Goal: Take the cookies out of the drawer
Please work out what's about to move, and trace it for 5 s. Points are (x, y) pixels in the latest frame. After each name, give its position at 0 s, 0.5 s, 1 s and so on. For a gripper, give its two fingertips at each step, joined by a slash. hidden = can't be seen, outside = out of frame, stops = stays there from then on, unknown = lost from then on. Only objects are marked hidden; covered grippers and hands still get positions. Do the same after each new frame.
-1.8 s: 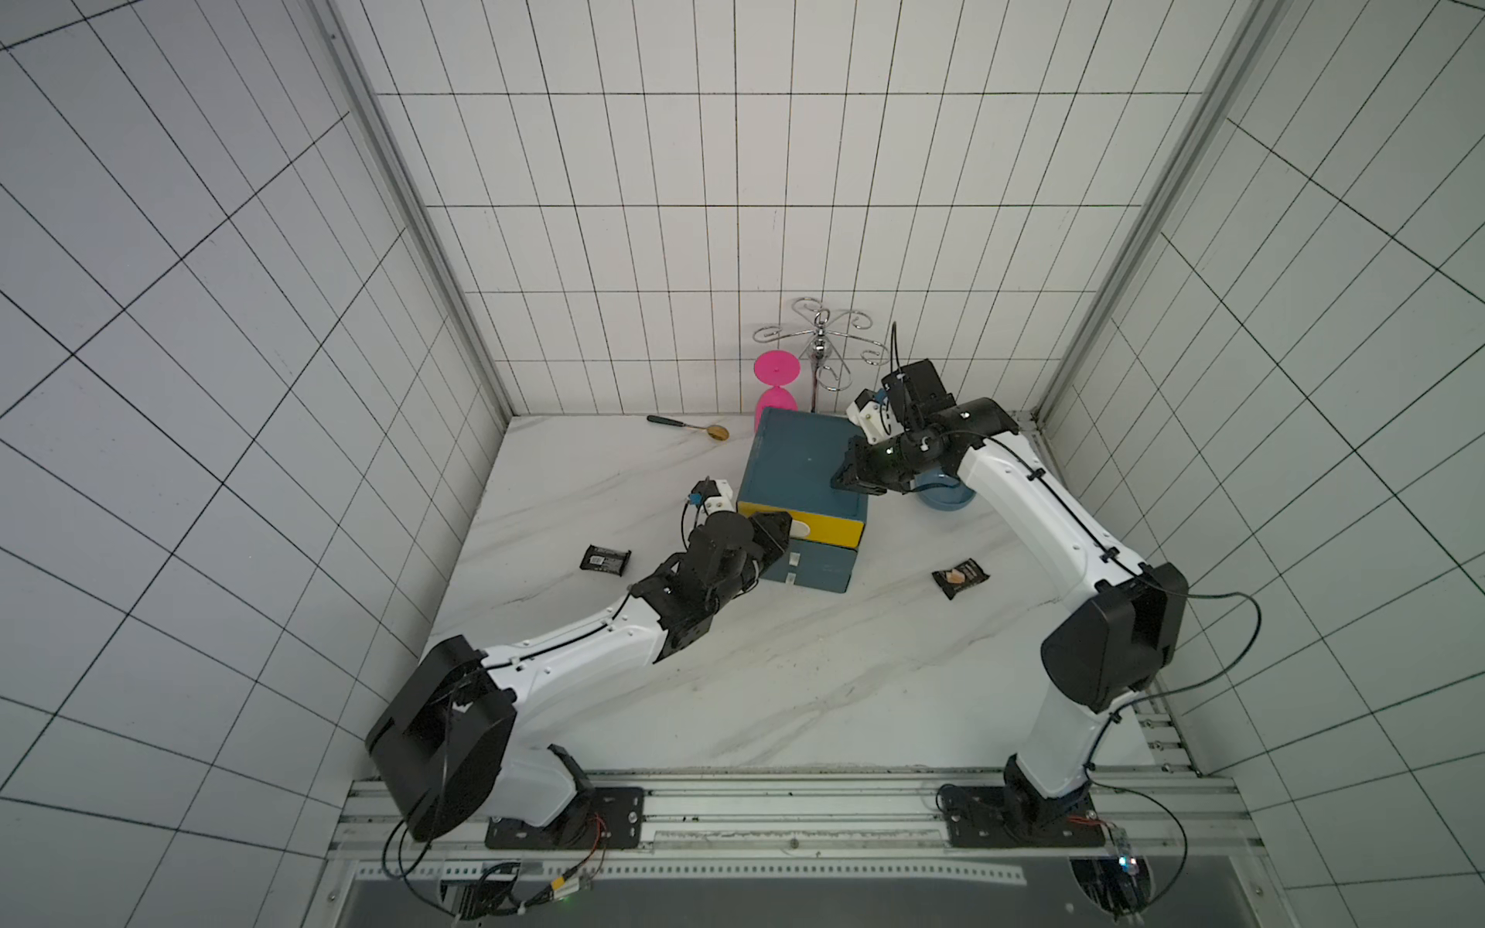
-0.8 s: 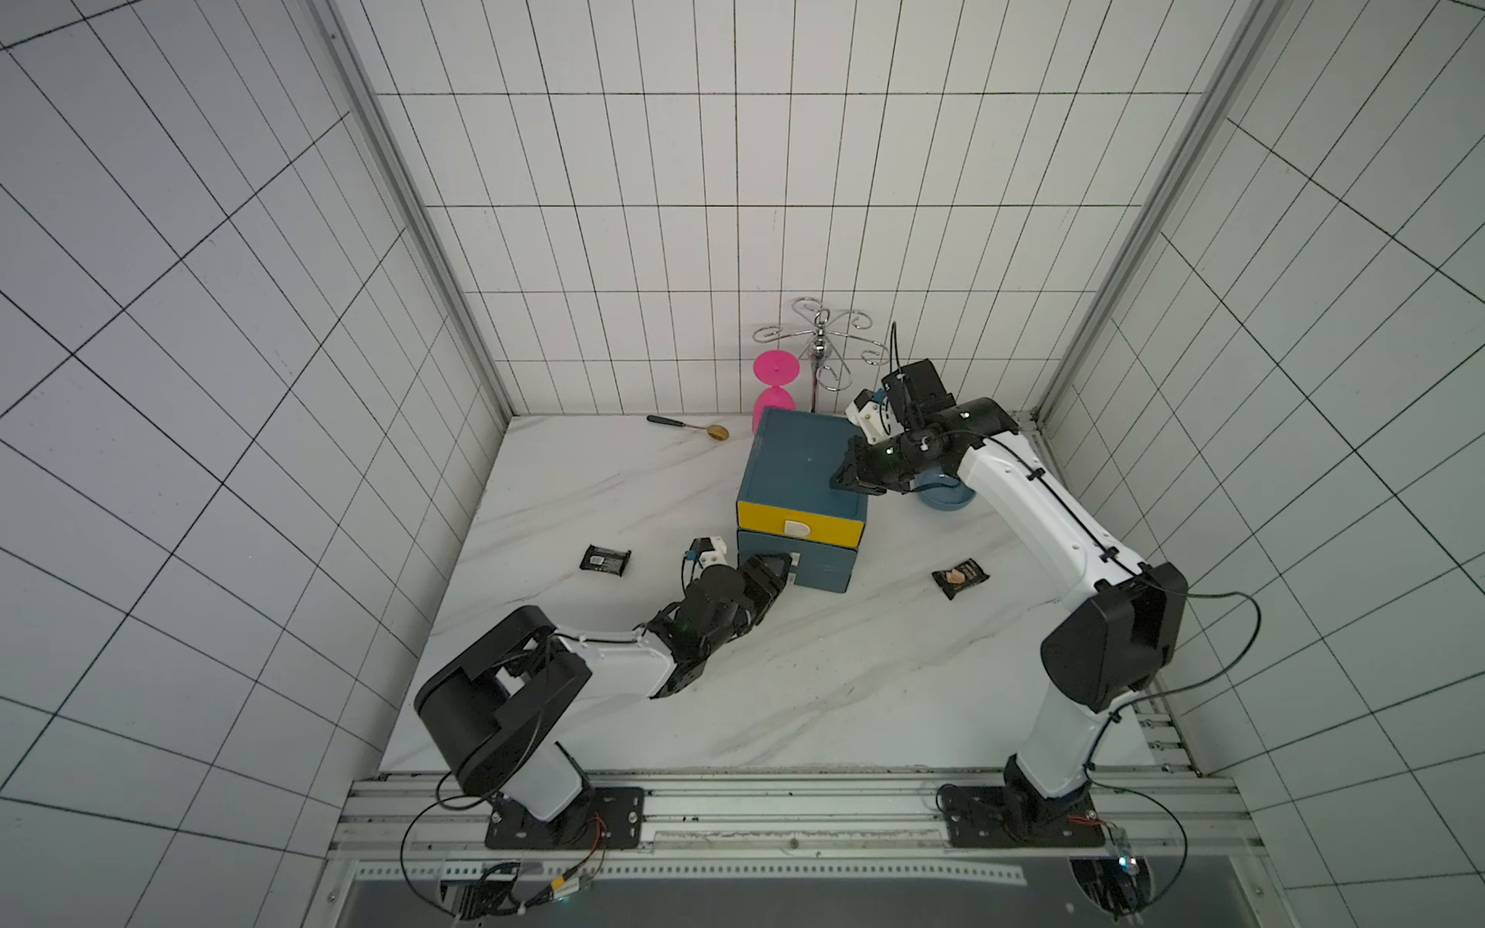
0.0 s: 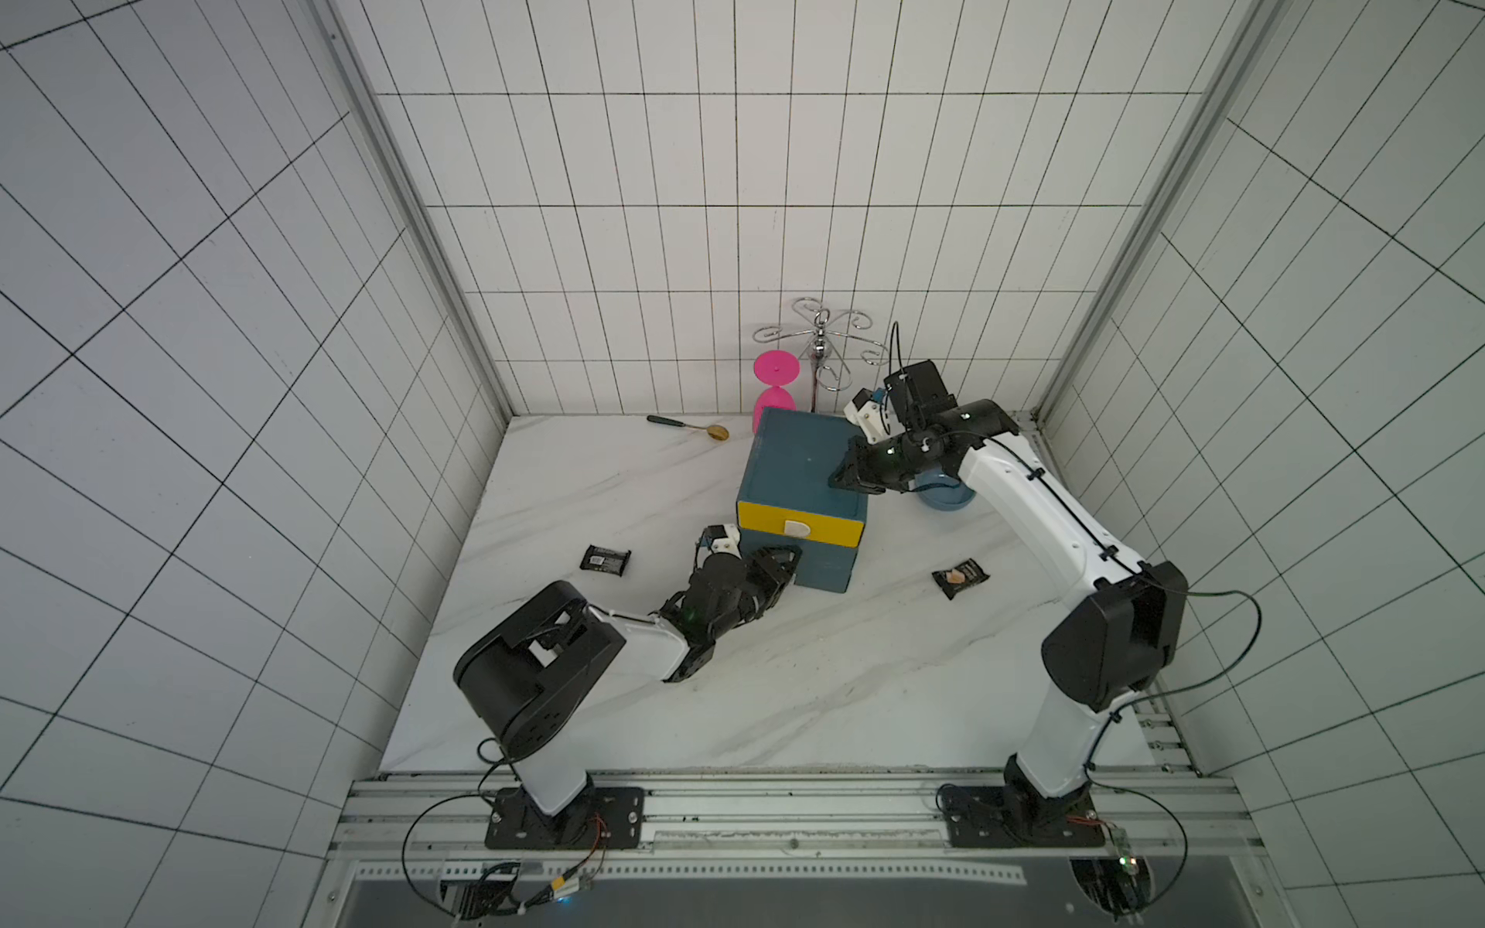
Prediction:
teal drawer: (796, 554) (794, 556) (787, 572) stops
robot's left gripper: (790, 563)/(799, 549) (793, 551)/(793, 550) (780, 601)/(781, 600) (770, 627)/(770, 626) (766, 634)/(767, 633) (776, 635)/(777, 634) (764, 646)/(783, 628) (698, 585)/(744, 567) (724, 599)/(791, 610) (769, 598)/(825, 612) (772, 587)/(816, 598)
robot's right gripper: (833, 485)/(834, 485) (832, 483)/(833, 484) (832, 483)/(832, 484) (830, 483)/(831, 483) (830, 482)/(830, 483) (829, 482)/(830, 482) (829, 481)/(830, 482) (823, 471)/(842, 476) (832, 454)/(857, 461) (857, 451)/(884, 458) (883, 469)/(910, 477)

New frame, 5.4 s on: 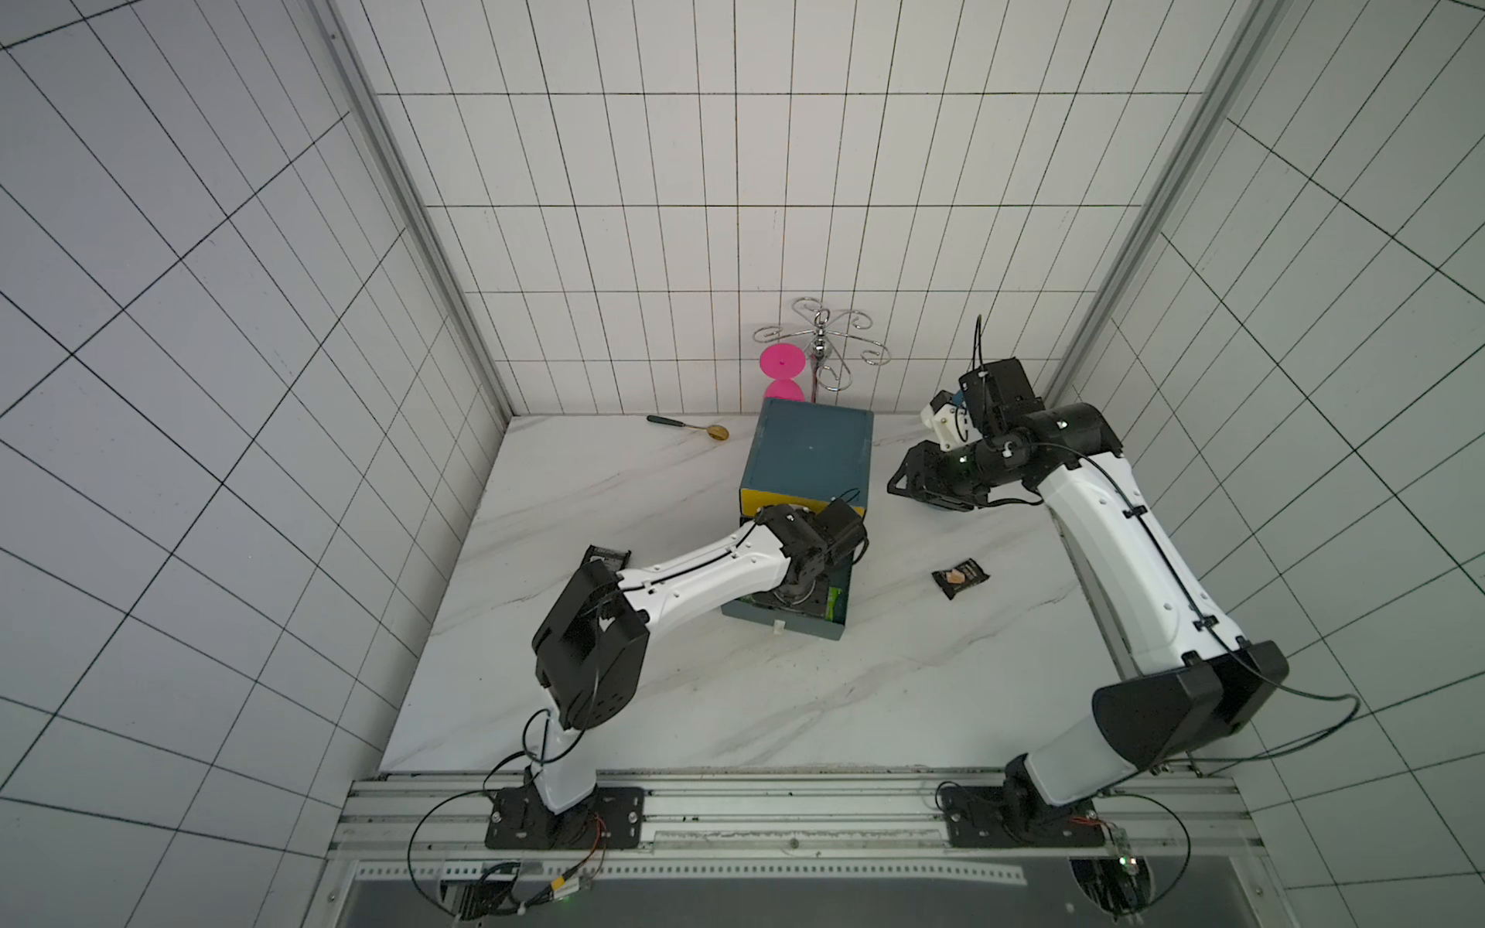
green cookie packet: hidden hidden hidden hidden hidden hidden hidden hidden (756, 583) (658, 556) (653, 559)
robot's left gripper: (773, 598)/(814, 608) (771, 604)/(808, 613) (772, 600)/(809, 608) (780, 599)/(803, 603) (765, 593)/(807, 602) (760, 592)/(808, 603) (772, 594)/(796, 599) (772, 584)/(795, 588) (765, 566)/(789, 569) (639, 537)/(661, 532) (642, 541)/(664, 536)

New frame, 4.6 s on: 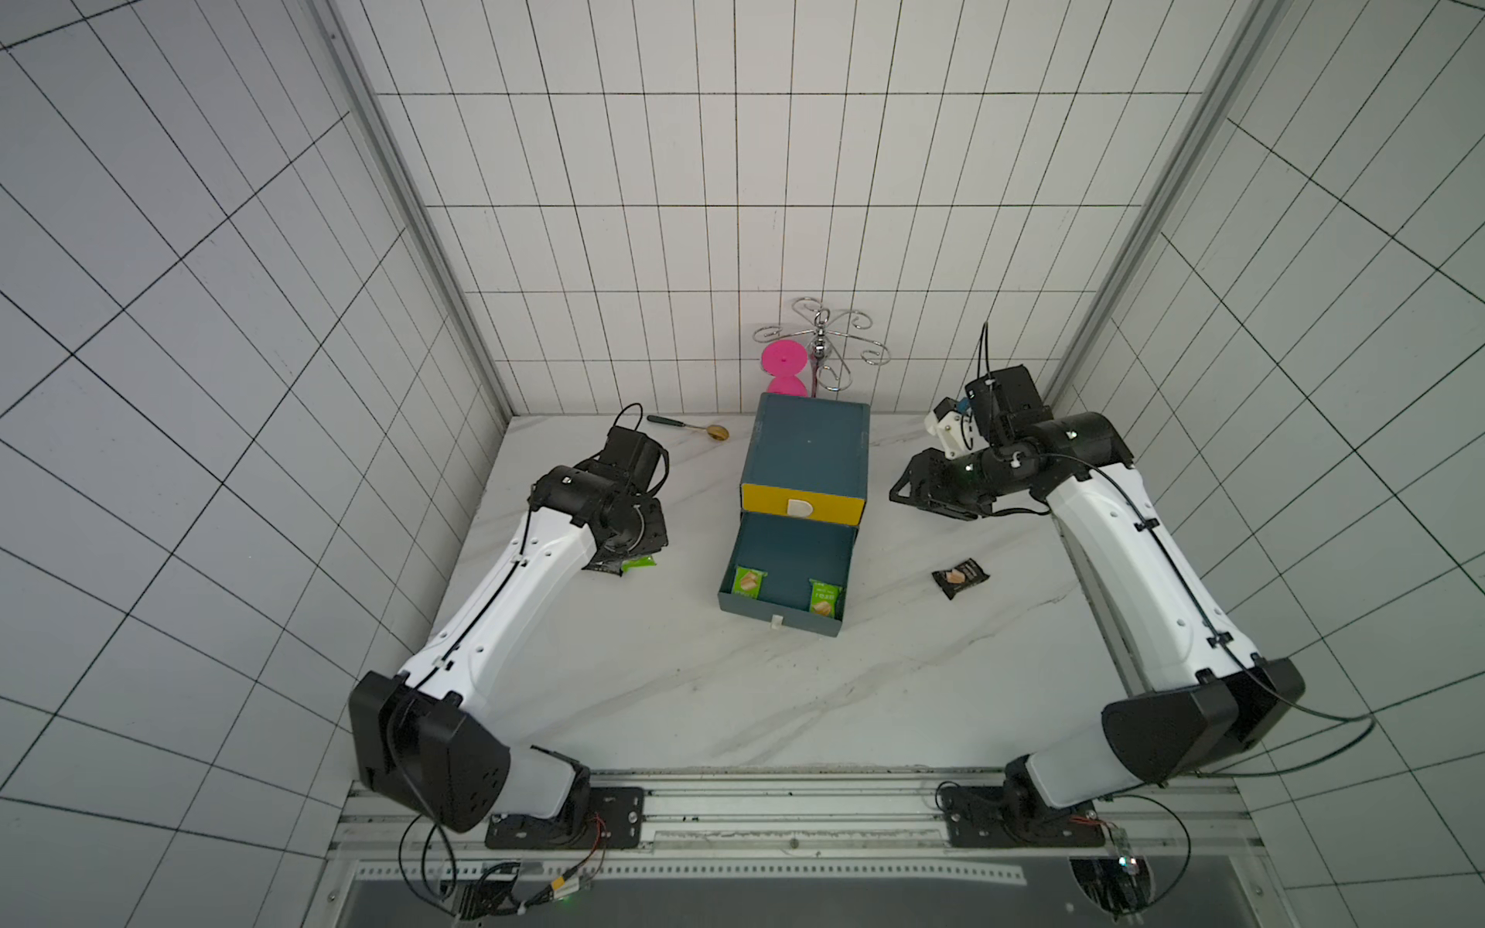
green cookie packet: (824, 599) (824, 599) (824, 599) (824, 599) (823, 596) (821, 594) (818, 593) (815, 592) (812, 585) (829, 556) (881, 548)
robot's left gripper: (630, 545)/(650, 540) (643, 545)/(671, 539) (647, 548)/(693, 531) (678, 608)/(723, 591) (689, 603)/(731, 586) (699, 602)/(741, 587) stops
robot's right gripper: (891, 495)/(917, 503) (886, 504)/(913, 512) (813, 572)/(845, 573) (806, 579)/(838, 580) (798, 591)/(825, 590) (811, 598)/(835, 595) (820, 599)/(832, 597) (828, 596)/(829, 596) (820, 568)/(821, 568) (828, 549)/(829, 549) (936, 539)/(937, 540)

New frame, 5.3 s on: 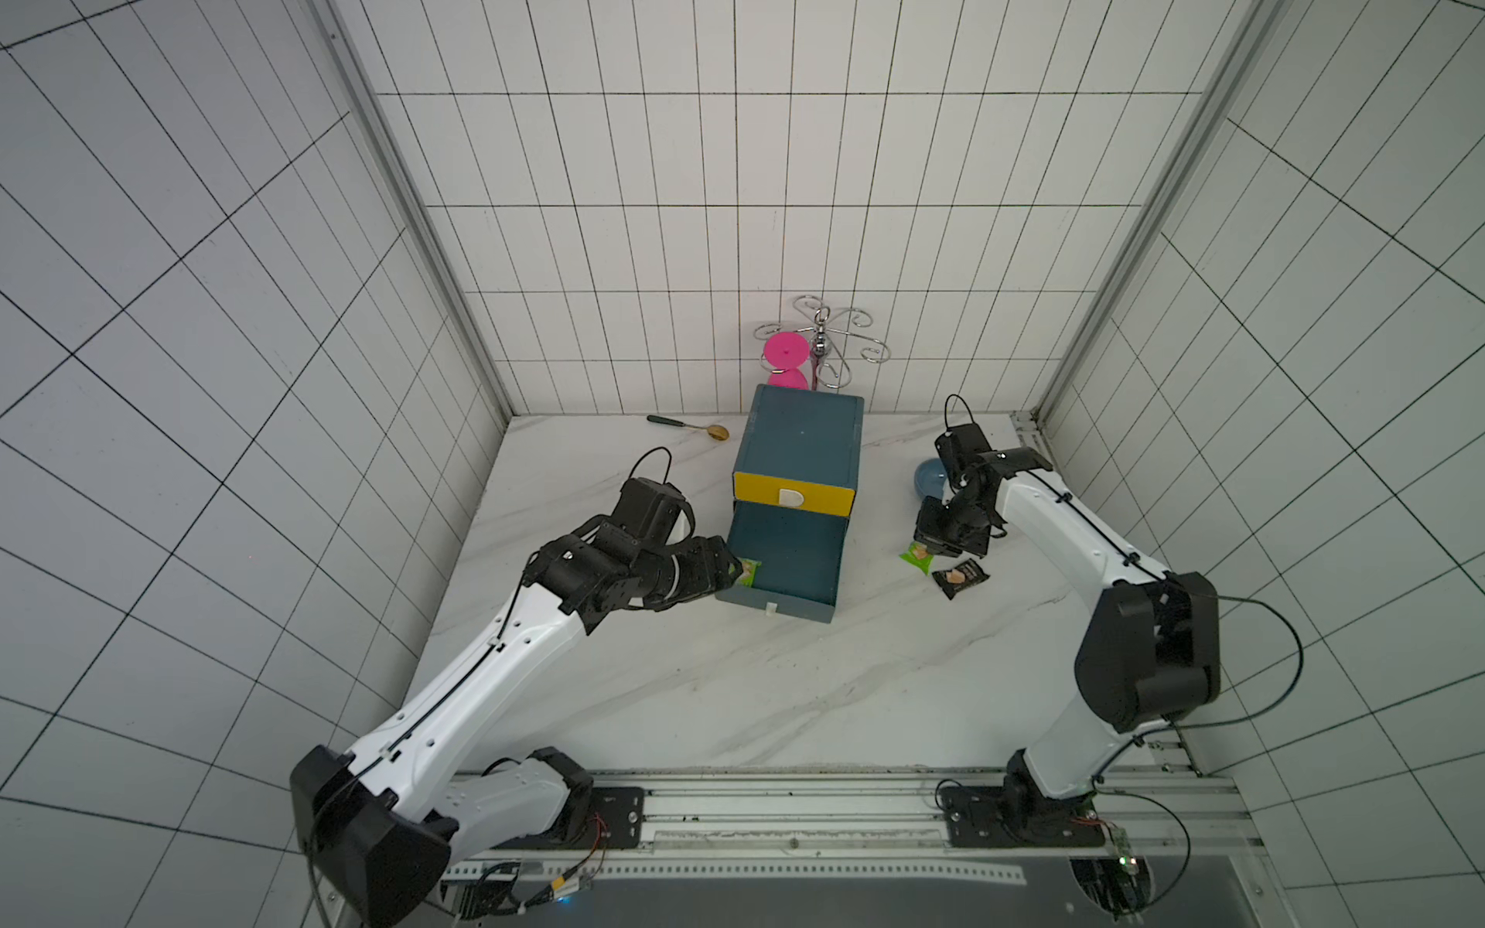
robot's left gripper: (699, 585)/(741, 570) (699, 570)/(744, 557) (697, 568)/(746, 559) (692, 572)/(739, 566) (671, 597)/(712, 580) (702, 549)/(746, 540) (721, 561)/(768, 561) (738, 563)/(784, 567) (738, 577)/(780, 583) (731, 574)/(769, 582) (743, 577)/(752, 580)
robot's right gripper: (928, 550)/(930, 550) (908, 549)/(929, 557) (897, 497)/(920, 507) (801, 530)/(820, 536) (770, 547)/(790, 551) (782, 521)/(804, 525) (868, 448)/(899, 459) (855, 482)/(881, 492) (857, 506)/(881, 516) stops

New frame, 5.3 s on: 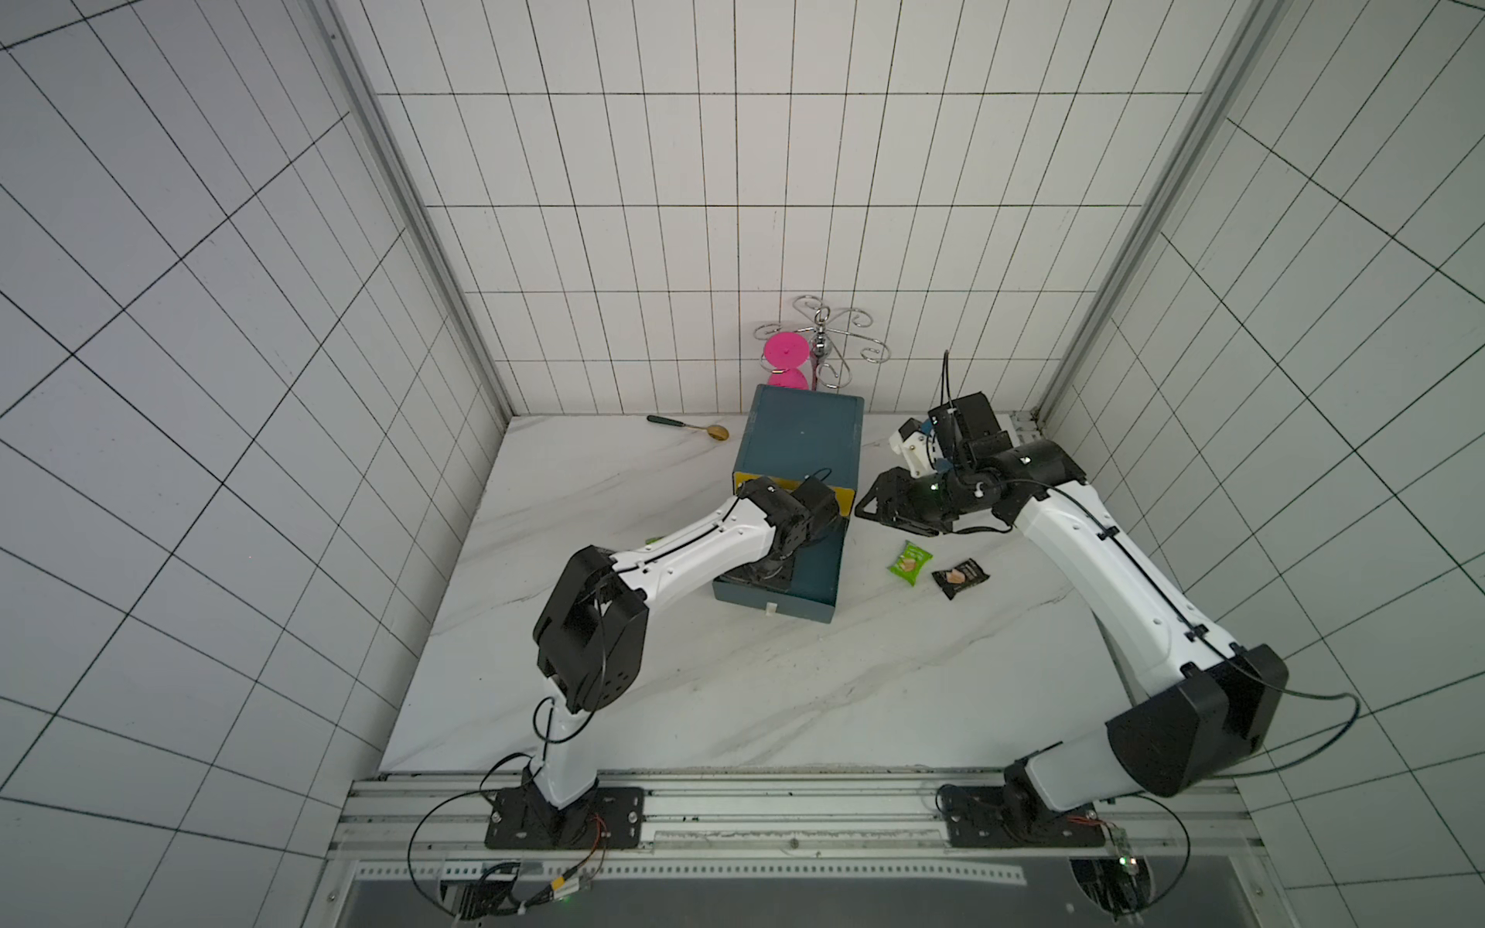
robot's left gripper: (748, 578)/(749, 578) (760, 552)/(761, 552) (738, 563)/(773, 571) (739, 572)/(773, 582) (758, 579)/(793, 587) (754, 566)/(791, 571) (729, 569)/(766, 572) (744, 579)/(780, 583) (753, 581)/(790, 582) (755, 540)/(793, 537) (729, 558)/(768, 554)

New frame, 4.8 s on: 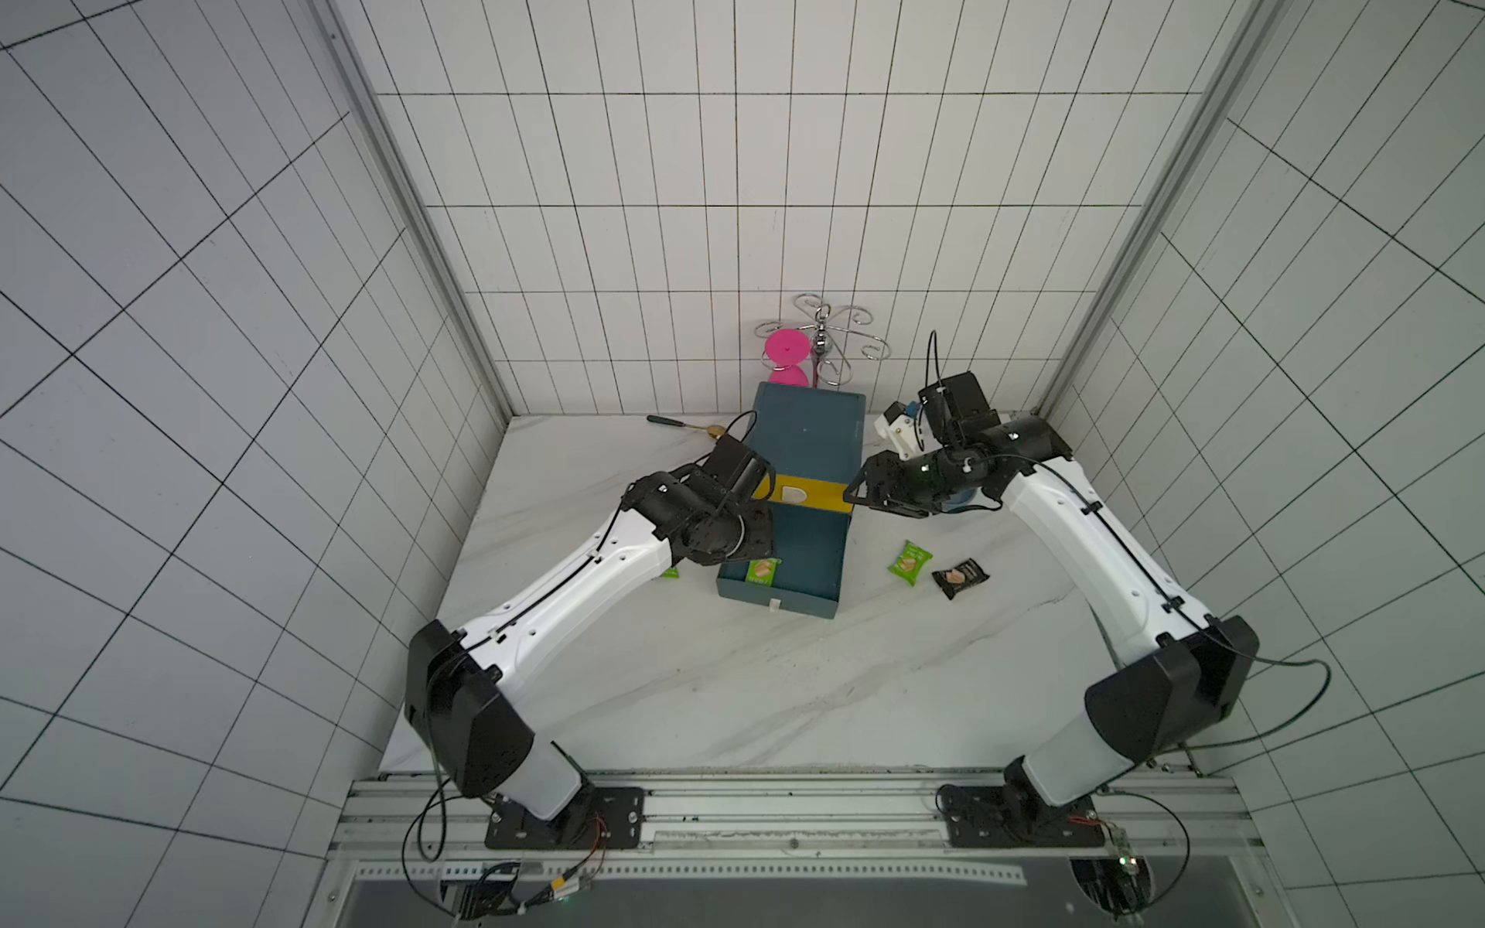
green cookie packet: (761, 571) (761, 571) (761, 571) hidden hidden (738, 570) (691, 572) (628, 604) (631, 622) hidden hidden
robot's left gripper: (736, 546)/(775, 542) (736, 550)/(776, 549) (739, 569)/(779, 576) (743, 574)/(778, 583) (751, 576)/(770, 580) (744, 556)/(764, 560) (650, 536)/(674, 533) (599, 597)/(621, 590) (609, 606)/(646, 590) (690, 661)/(712, 649) (736, 624)/(750, 611)
robot's right gripper: (845, 496)/(869, 503) (841, 499)/(865, 506) (841, 500)/(865, 507) (839, 503)/(864, 509) (840, 503)/(864, 510) (848, 502)/(873, 509) (851, 503)/(877, 510) (854, 507)/(880, 514) (846, 462)/(872, 468) (823, 453)/(832, 456) (835, 471)/(838, 472)

